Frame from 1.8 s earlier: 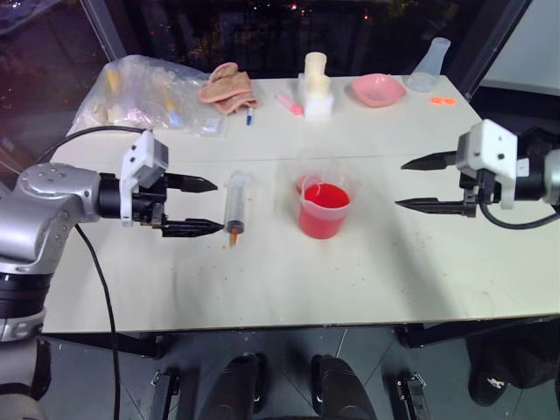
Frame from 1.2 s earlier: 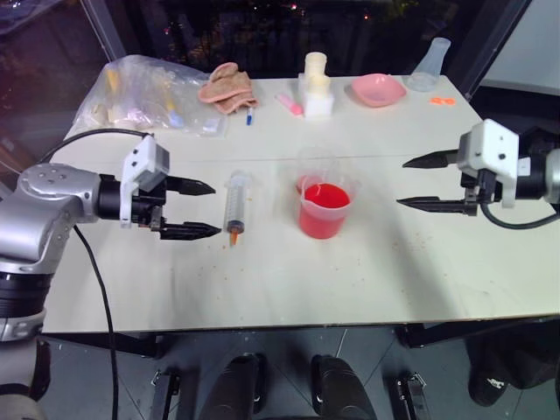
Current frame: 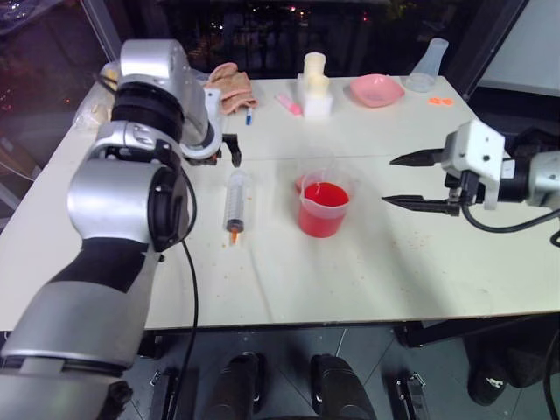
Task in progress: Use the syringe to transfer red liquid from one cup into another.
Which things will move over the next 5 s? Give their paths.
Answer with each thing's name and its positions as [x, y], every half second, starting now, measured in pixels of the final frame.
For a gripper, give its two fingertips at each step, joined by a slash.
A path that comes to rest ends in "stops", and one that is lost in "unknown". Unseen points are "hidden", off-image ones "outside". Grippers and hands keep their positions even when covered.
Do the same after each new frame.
clear syringe with orange tip: [236, 205] [236, 205] [239, 204] [243, 203] [255, 142] [272, 39] [318, 82] [342, 137] [343, 146] [345, 155] [343, 161]
left gripper: [196, 161]/[237, 167] [209, 178]/[246, 182] [222, 187]/[252, 190] [232, 193]/[253, 193] [246, 126]/[269, 127] [266, 13]/[295, 15] [314, 55]/[339, 62] [340, 114]/[362, 126] [343, 122]/[364, 135] [345, 131]/[366, 144] [344, 138]/[365, 151]
right gripper: [388, 163]/[382, 198] [385, 167]/[377, 202] [389, 170]/[380, 205] [397, 171]/[387, 206] [399, 163]/[385, 198] [396, 151]/[378, 183] [421, 104]/[397, 121] [423, 76]/[399, 80] [404, 89]/[384, 91] [384, 102]/[369, 103] [366, 111]/[356, 112]

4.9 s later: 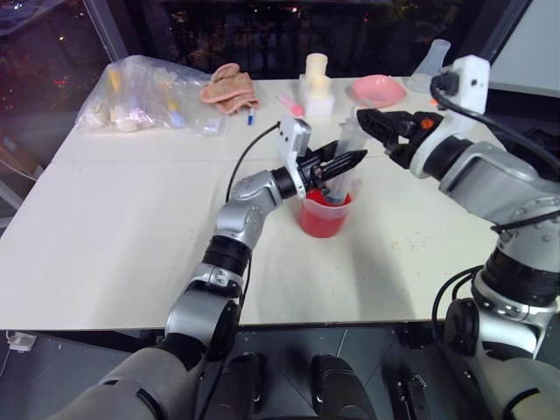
clear syringe with orange tip: [346, 162] [336, 158] [335, 156] [336, 154] [337, 148] [338, 136] [328, 81] [321, 71] [316, 110] [313, 112] [310, 114]
left gripper: [347, 138]/[367, 151] [336, 136]/[358, 150] [334, 136]/[356, 150] [334, 136]/[356, 149] [334, 132]/[357, 145] [333, 122]/[357, 134] [321, 68]/[349, 75] [313, 59]/[342, 64] [307, 99]/[333, 106] [304, 102]/[330, 108] [302, 103]/[327, 108]
right gripper: [368, 112]/[357, 112] [358, 109]/[351, 112] [353, 110]/[348, 113] [355, 105]/[349, 109] [357, 93]/[352, 97] [368, 93]/[358, 97] [394, 105]/[371, 113] [390, 91]/[367, 100] [368, 73]/[345, 81] [351, 57]/[328, 62] [350, 56]/[327, 60]

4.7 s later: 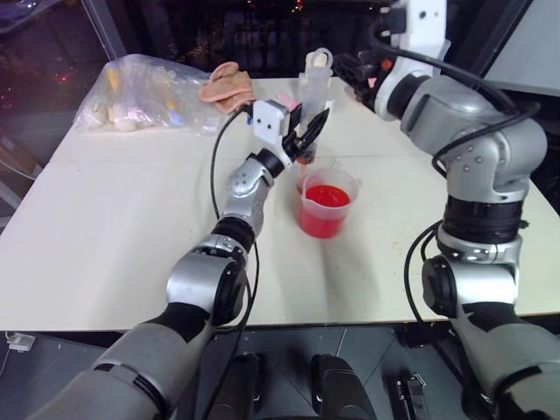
clear syringe with orange tip: [312, 113] [309, 115] [316, 119] [315, 119] [316, 121] [317, 124] [317, 128] [318, 130] [308, 108] [301, 76] [266, 103]
left gripper: [304, 102]/[330, 108] [300, 103]/[326, 108] [308, 106]/[333, 112] [307, 107]/[332, 113] [308, 108]/[333, 114] [309, 109]/[335, 116] [311, 111]/[335, 119] [312, 111]/[337, 119] [295, 93]/[320, 98] [287, 60]/[315, 60] [253, 82]/[278, 86]
right gripper: [354, 54]/[332, 59] [347, 57]/[325, 61] [329, 60]/[310, 64] [325, 61]/[310, 65] [324, 64]/[312, 69] [325, 71]/[313, 75] [325, 79]/[314, 83] [326, 83]/[315, 87] [301, 94]/[287, 98] [372, 77]/[356, 82] [399, 109]/[383, 115]

